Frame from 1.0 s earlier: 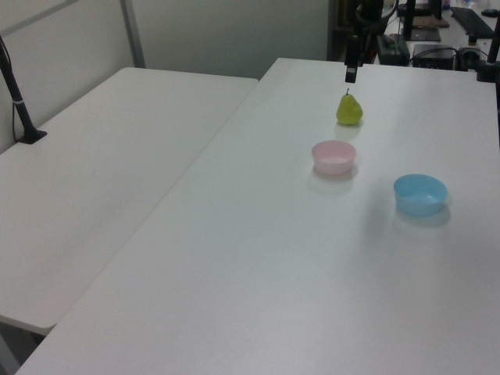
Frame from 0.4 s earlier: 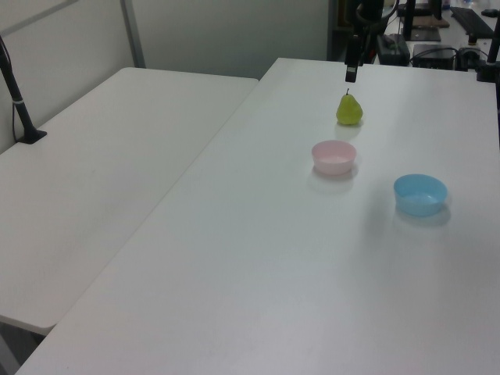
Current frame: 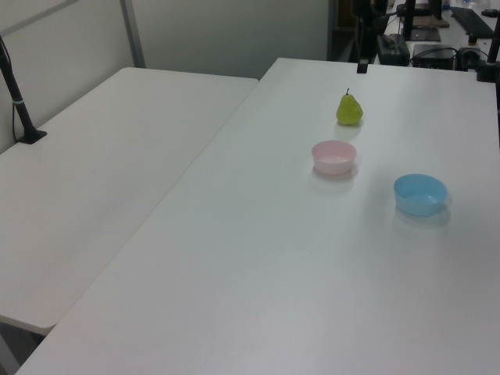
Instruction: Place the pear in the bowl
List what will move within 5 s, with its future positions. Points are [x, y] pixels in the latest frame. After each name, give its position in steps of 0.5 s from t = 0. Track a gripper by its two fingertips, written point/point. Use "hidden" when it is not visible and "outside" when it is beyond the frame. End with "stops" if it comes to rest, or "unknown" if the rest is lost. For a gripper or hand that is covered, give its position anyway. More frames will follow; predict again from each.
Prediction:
green pear: [349, 111] [349, 111] [349, 111] [349, 111] [350, 111] [354, 92] [357, 68] [352, 62] [346, 76] [339, 99] [329, 128]
gripper: [359, 58]/[361, 74] [367, 56]/[365, 70] [350, 92]/[348, 107] [349, 102]/[347, 115] [349, 104]/[348, 113] [354, 86]/[353, 96] [356, 61]/[355, 69] [349, 51]/[347, 58] [347, 69]/[346, 76] [338, 95]/[336, 103] [328, 121]/[326, 130]

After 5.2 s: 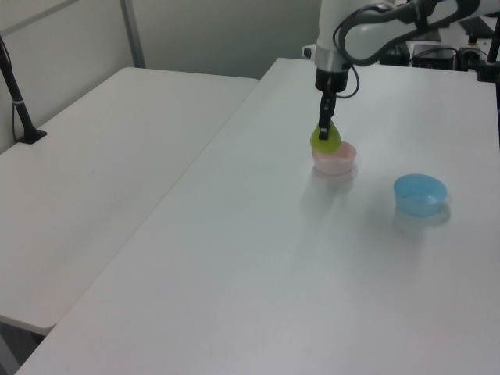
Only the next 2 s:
green pear: [326, 138] [329, 145] [334, 149] stops
gripper: [326, 129]/[324, 138] [331, 141]/[329, 151] [334, 136]/[331, 150] [338, 110]/[334, 126] [365, 55]/[358, 68]

